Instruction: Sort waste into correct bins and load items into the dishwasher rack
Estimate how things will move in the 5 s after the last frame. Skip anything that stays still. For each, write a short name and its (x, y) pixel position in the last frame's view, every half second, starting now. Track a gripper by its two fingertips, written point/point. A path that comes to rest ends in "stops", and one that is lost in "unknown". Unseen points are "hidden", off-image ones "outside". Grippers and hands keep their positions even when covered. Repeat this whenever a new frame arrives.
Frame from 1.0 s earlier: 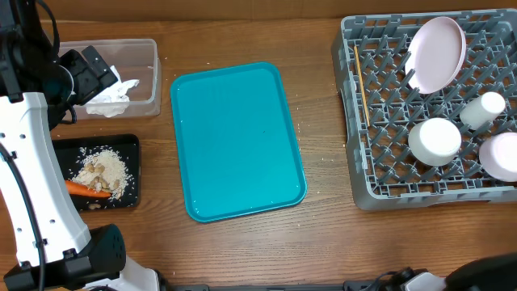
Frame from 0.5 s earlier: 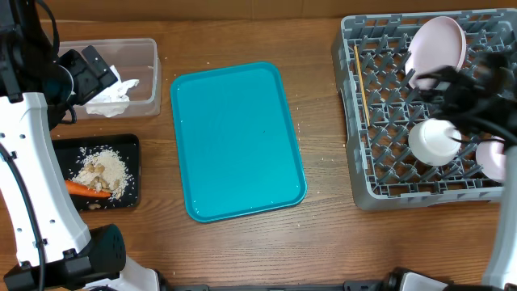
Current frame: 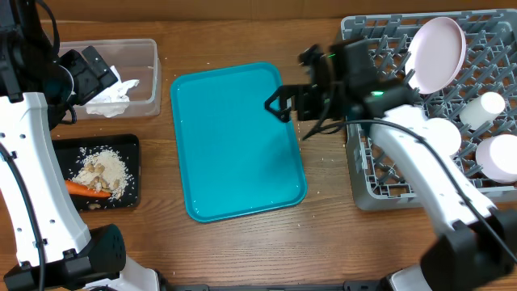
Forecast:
teal plastic tray: (238, 141) (238, 141) (239, 141) (243, 138) (246, 130) stops
robot's right gripper: (265, 109)/(297, 105) (275, 133)/(299, 131) (290, 135)/(302, 134) (297, 133)/(299, 133) (299, 131)/(300, 131) (304, 128)/(317, 128) (305, 107)/(328, 108) (317, 143)/(364, 147) (319, 138)/(367, 143) (348, 129)/(389, 121) (353, 167)/(390, 157)

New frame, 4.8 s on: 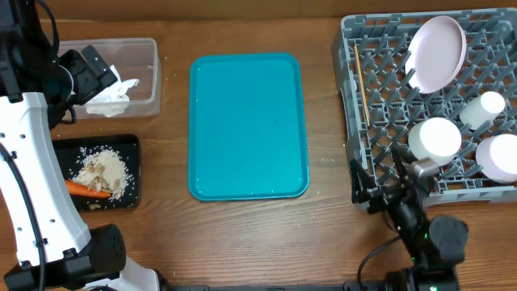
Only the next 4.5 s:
robot's left gripper: (67, 111)/(109, 79) (67, 111)/(109, 79) (67, 111)/(109, 79) (67, 111)/(109, 79) (111, 99)/(158, 87) (147, 144)/(189, 146) (149, 166)/(191, 171) (146, 169)/(188, 173) stops
robot's right gripper: (353, 161)/(391, 149) (367, 164)/(405, 160) stops

